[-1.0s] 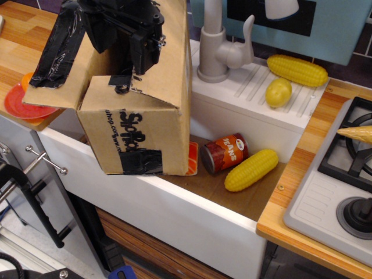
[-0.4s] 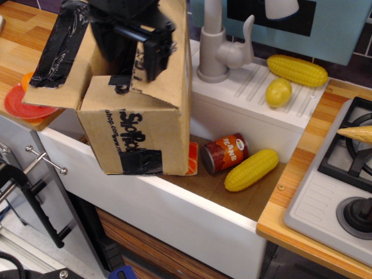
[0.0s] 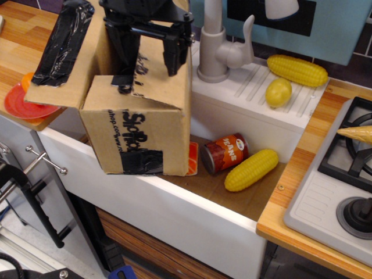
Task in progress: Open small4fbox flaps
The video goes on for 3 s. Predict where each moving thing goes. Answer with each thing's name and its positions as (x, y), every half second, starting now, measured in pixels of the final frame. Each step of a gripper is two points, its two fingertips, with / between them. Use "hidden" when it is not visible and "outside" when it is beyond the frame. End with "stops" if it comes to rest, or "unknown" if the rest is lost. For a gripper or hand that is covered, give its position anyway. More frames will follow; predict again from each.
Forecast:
black robot gripper: (128, 66)/(172, 76) (132, 61)/(177, 69) (156, 43)/(202, 51) (171, 38)/(216, 49) (177, 36)/(223, 45) (188, 35)/(233, 43) (194, 37)/(239, 44)

